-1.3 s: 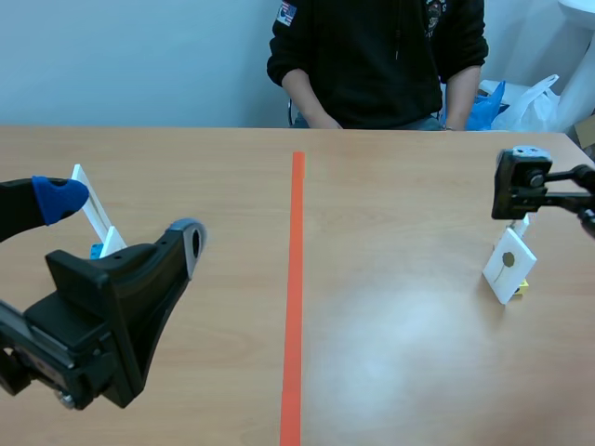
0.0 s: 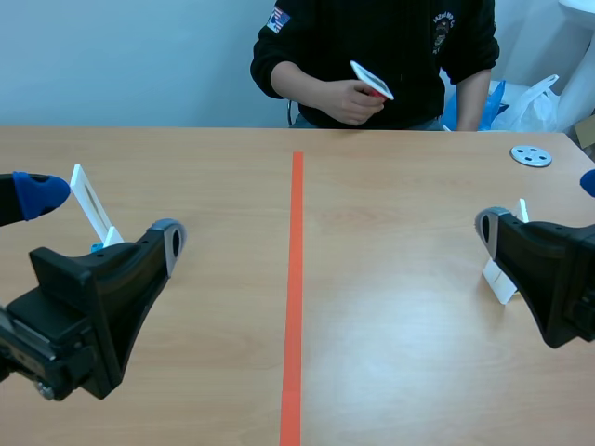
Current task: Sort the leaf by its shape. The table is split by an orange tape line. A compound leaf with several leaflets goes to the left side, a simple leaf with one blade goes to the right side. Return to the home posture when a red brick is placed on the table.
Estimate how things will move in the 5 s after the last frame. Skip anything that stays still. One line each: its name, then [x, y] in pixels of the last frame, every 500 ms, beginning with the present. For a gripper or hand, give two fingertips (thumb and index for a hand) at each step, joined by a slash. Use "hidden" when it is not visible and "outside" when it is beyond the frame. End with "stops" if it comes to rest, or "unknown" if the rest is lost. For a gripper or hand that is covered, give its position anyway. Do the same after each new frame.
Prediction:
white card with fern leaf: [372, 81] [327, 177] [292, 254] [292, 254] [292, 254] [292, 254] [291, 254] [288, 250] [321, 210] [421, 149] [500, 174]
hand on the left: [374, 89]/[386, 99] [342, 190]/[319, 198] [327, 244]/[269, 253] outside outside outside [322, 135]/[312, 148] [335, 133]/[325, 148] outside outside outside
robot's left gripper: [71, 196]/[173, 227] [71, 196]/[173, 227] [71, 210]/[171, 240] stops
robot's right gripper: [490, 216]/[586, 182] [491, 208]/[588, 175] [490, 217]/[588, 178] [435, 246]/[512, 214] [348, 259]/[409, 227] [273, 268]/[328, 229] [280, 266]/[307, 245] [290, 255]/[295, 252] [302, 211]/[306, 209] [417, 153]/[423, 150] [500, 168]/[506, 167]

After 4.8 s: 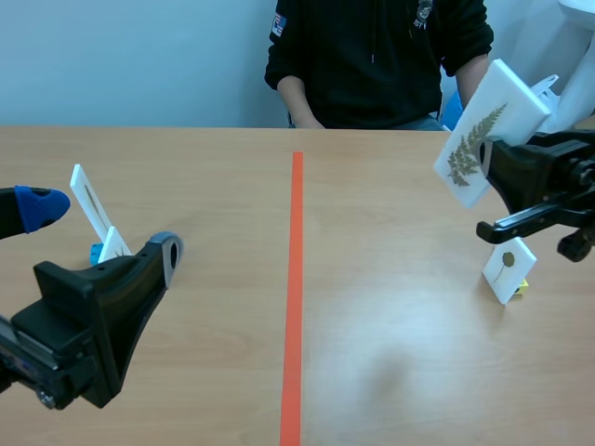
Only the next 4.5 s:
white card with fern leaf: [492, 134] [511, 233] [502, 251] [493, 269] [489, 276] stops
red and green brick stack: hidden hidden hidden hidden hidden [386, 122] [361, 116] [292, 269] [292, 274] [292, 277]
hand on the left: outside outside outside outside outside [379, 123]/[378, 135] [373, 130]/[369, 150] [320, 275]/[276, 286] [324, 197]/[289, 204] [327, 135]/[299, 139]
robot's right gripper: [485, 145]/[491, 144] [507, 236]/[513, 236] [490, 266]/[495, 267] [497, 267]/[508, 268] [492, 227]/[545, 227] [519, 107]/outside [490, 172]/[587, 140] [490, 182]/[585, 150] stops

